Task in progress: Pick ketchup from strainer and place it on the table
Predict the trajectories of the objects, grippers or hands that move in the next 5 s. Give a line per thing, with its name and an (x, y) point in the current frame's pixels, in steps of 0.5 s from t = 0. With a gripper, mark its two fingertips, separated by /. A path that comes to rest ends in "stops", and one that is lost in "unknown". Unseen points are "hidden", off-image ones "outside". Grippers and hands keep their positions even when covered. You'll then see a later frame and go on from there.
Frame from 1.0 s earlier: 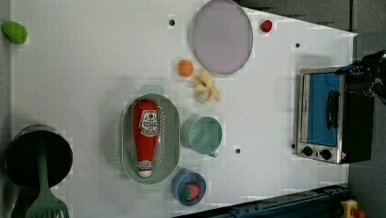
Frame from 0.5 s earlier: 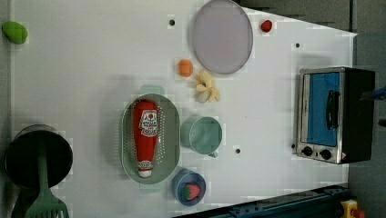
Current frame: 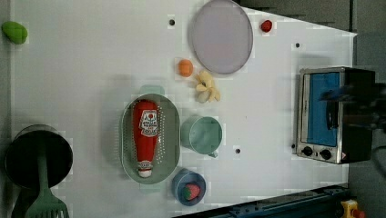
red ketchup bottle: (145, 135) (145, 135) (145, 135) (145, 135) (146, 135) (147, 134) (154, 135) (181, 129) (230, 112) (279, 95) (320, 92)
black robot gripper: (320, 97)/(341, 119) (230, 127)/(262, 137) (165, 137)/(200, 142) (147, 140)/(179, 143) (140, 141)/(168, 142) (137, 129)/(161, 130) (144, 127)/(165, 129) (173, 121)/(192, 124) (224, 102)/(243, 107) (276, 83)/(294, 90) (315, 80)/(334, 89)

